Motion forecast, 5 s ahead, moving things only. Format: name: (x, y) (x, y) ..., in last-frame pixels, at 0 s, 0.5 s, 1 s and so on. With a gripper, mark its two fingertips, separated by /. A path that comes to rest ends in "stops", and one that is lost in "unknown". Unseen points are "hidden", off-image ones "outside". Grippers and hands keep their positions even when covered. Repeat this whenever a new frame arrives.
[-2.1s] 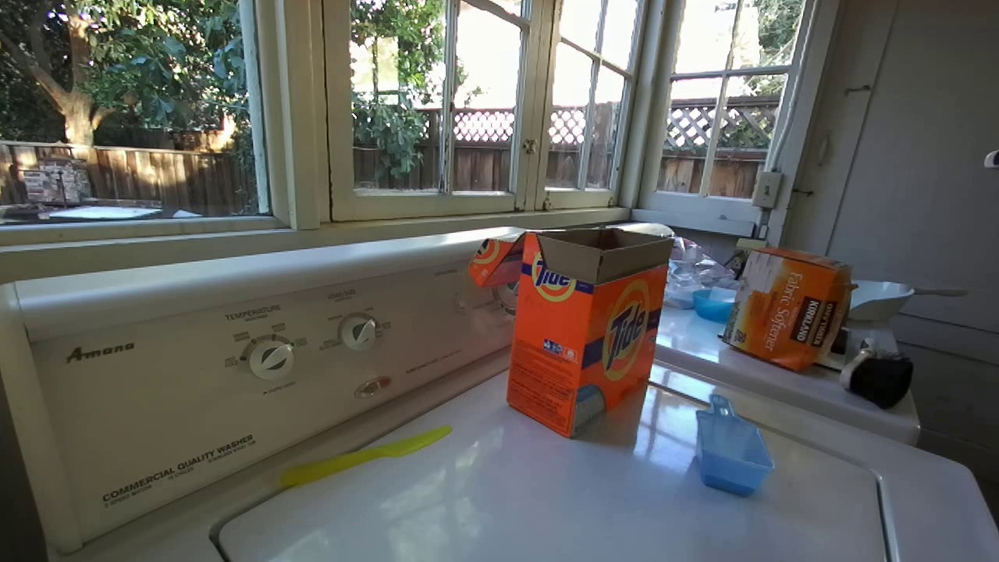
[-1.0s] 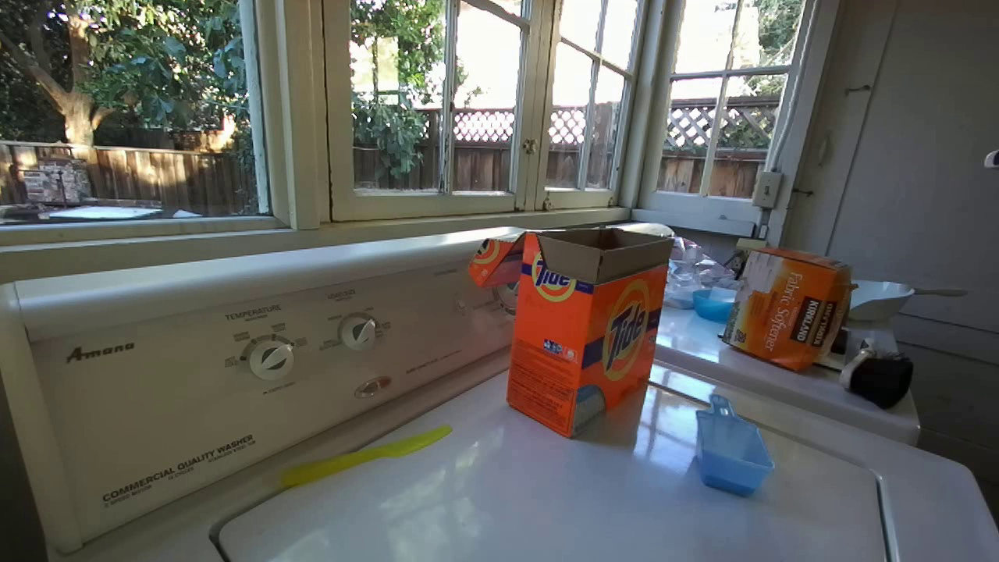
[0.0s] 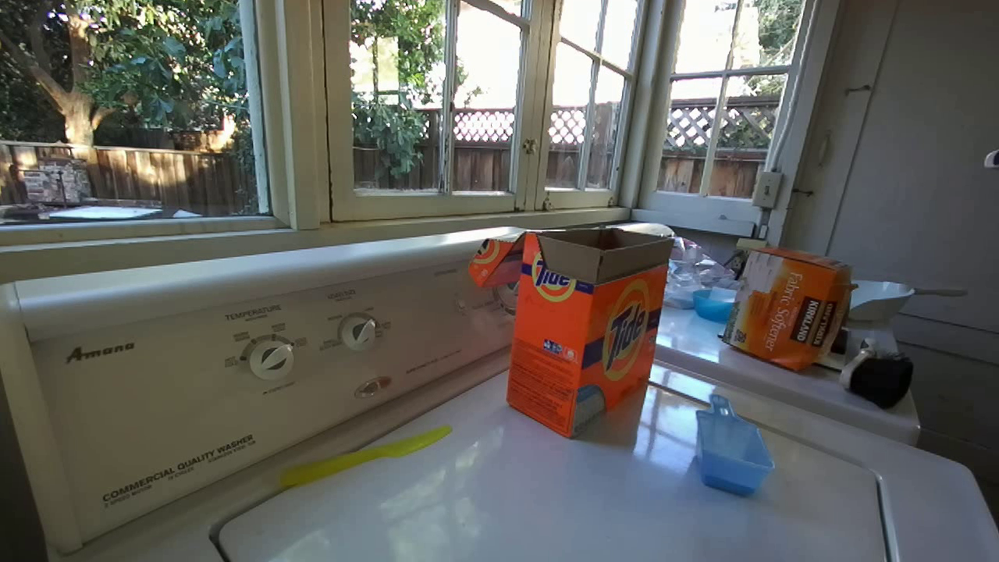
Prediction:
gripper: outside outside outside outside outside (989, 293)/(946, 286) (941, 302)/(881, 291) (922, 303)/(862, 289) (888, 288)/(838, 280) (866, 284)/(819, 279) (868, 287)/(819, 282)

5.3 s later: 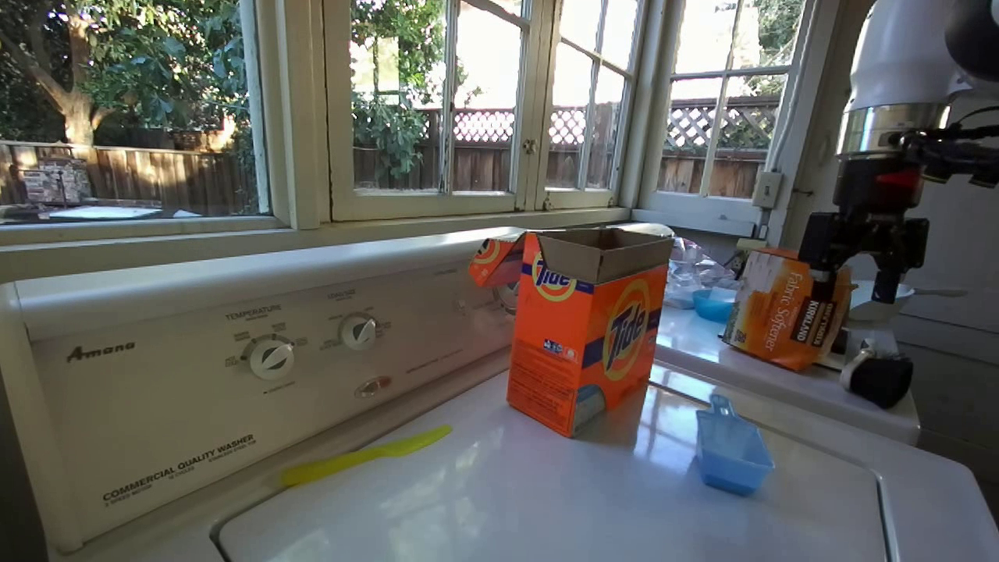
gripper: (879, 302)/(823, 302) (890, 330)/(829, 333) (891, 361)/(829, 368) (890, 367)/(821, 368) (858, 394)/(781, 382) (803, 404)/(727, 382) (773, 411)/(699, 386) (760, 408)/(690, 383) (763, 415)/(692, 393) (765, 426)/(693, 406) (753, 431)/(699, 416)

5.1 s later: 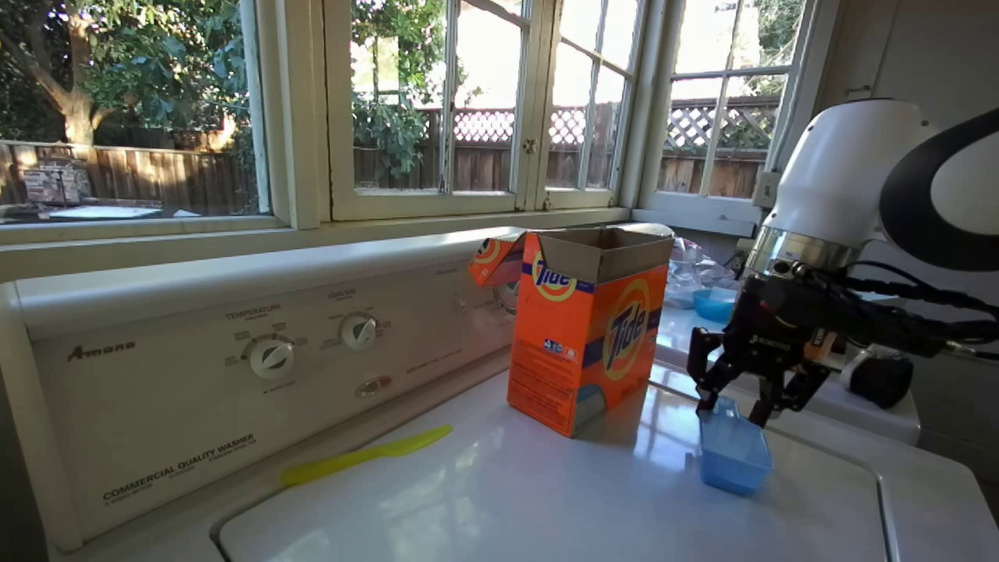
blue plastic scoop: (734, 451) (744, 456) (752, 456) (760, 456) (749, 451) (728, 436) (712, 401) (724, 347) (735, 293) (735, 253) (723, 219)
gripper: (750, 431)/(701, 418) (743, 430)/(707, 420) (725, 425)/(721, 423) (728, 423)/(712, 418) (715, 418)/(708, 415) (697, 404)/(689, 401) (686, 372)/(679, 368) (698, 326)/(692, 322) (708, 270)/(702, 265) (706, 233)/(701, 227) (694, 204)/(690, 197)

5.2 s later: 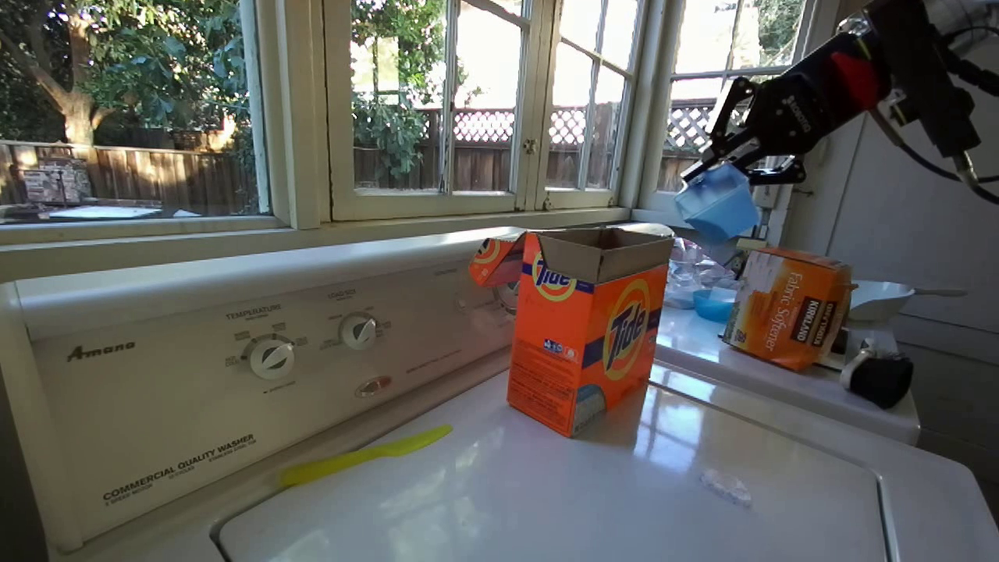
blue plastic scoop: (716, 205) (693, 174) (676, 174) (663, 186) (668, 194) (675, 202) (667, 180) (657, 156) (650, 147) (643, 139) (639, 133)
gripper: (689, 188)/(684, 182) (675, 154)/(671, 147) (659, 152)/(655, 146) (657, 165)/(653, 159) (664, 168)/(660, 163) (670, 172)/(666, 167) (665, 168)/(661, 163) (650, 112)/(645, 107) (635, 83)/(630, 78) (631, 82)/(625, 78) (628, 88)/(622, 85)

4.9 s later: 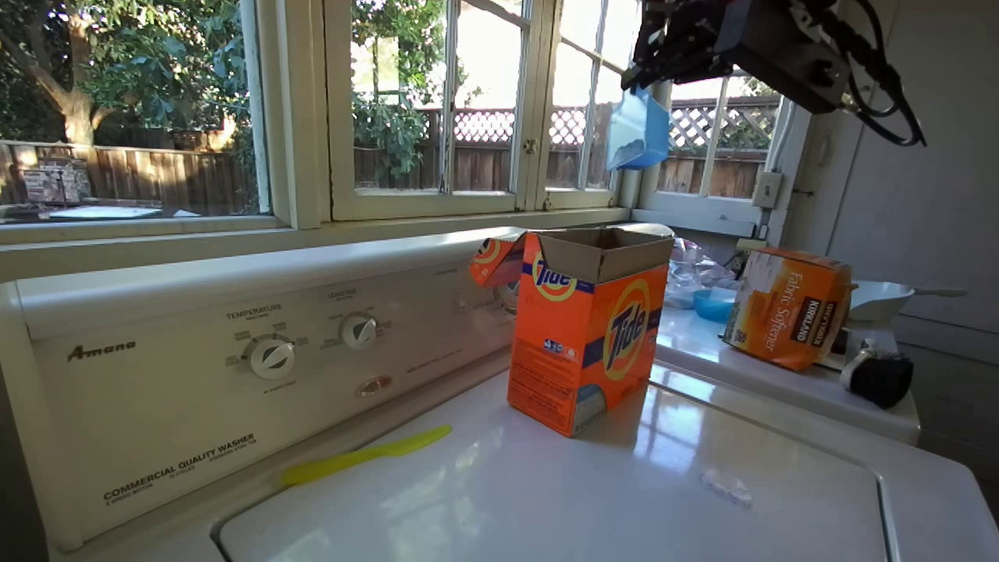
blue plastic scoop: (638, 133) (640, 133) (648, 134) (657, 136) (661, 140) (664, 140) (667, 140) (667, 140) (667, 140) (661, 141) (652, 145)
gripper: (629, 87)/(623, 84) (628, 88)/(622, 86) (634, 90)/(628, 89) (642, 90)/(635, 90) (642, 96)/(636, 96) (644, 96)/(637, 96) (648, 97)/(641, 98) (650, 94)/(643, 96) (643, 97)/(637, 99) (637, 97)/(631, 99) (625, 99)/(619, 101)

